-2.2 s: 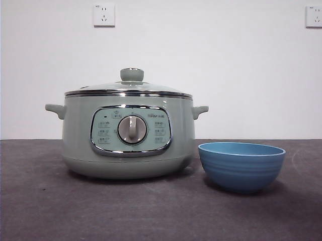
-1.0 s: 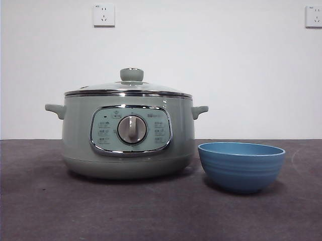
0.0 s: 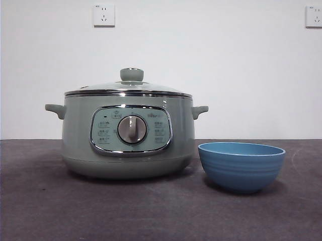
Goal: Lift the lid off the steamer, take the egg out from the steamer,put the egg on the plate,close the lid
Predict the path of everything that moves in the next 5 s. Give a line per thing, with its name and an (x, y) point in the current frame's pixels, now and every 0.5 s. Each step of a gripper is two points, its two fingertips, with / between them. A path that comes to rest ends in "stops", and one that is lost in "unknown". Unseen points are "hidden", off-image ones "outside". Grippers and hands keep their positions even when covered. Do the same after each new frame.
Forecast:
glass lid with knob: (128, 85) (128, 85) (128, 85) (128, 85) (128, 85) (128, 85) (128, 85) (123, 62) hidden hidden hidden
left gripper: outside outside outside outside (117, 76)/(148, 68) (120, 81)/(148, 80) (125, 80)/(145, 80) (118, 52)/(140, 50) outside outside outside
right gripper: outside outside outside outside outside outside outside outside (181, 0)/(216, 28) (152, 19)/(190, 46) (117, 74)/(155, 88)

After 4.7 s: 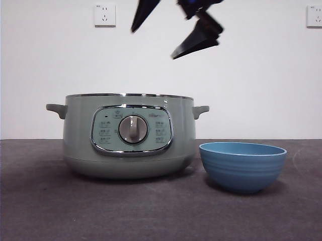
brown egg: hidden hidden hidden hidden (169, 11) (224, 28) (232, 109) (237, 158) hidden hidden hidden
right gripper: (132, 32)/(172, 58) (107, 100)/(144, 107) (106, 127)/(142, 131) (112, 132)/(134, 134) (154, 13)/(178, 21) (207, 32)/(236, 32) (217, 113)/(242, 113) (222, 166)/(246, 167) (219, 139)/(249, 141) (240, 31)/(279, 47) outside

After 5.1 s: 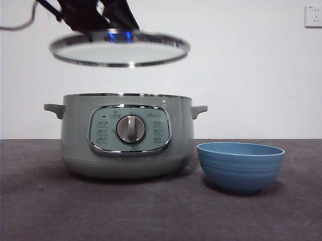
glass lid with knob: (120, 46) (130, 82) (129, 84) stops
left gripper: (115, 31)/(138, 30) (126, 75)/(147, 75) (126, 79)/(146, 79) (124, 81)/(146, 80) (101, 45)/(131, 33) outside outside outside outside outside outside

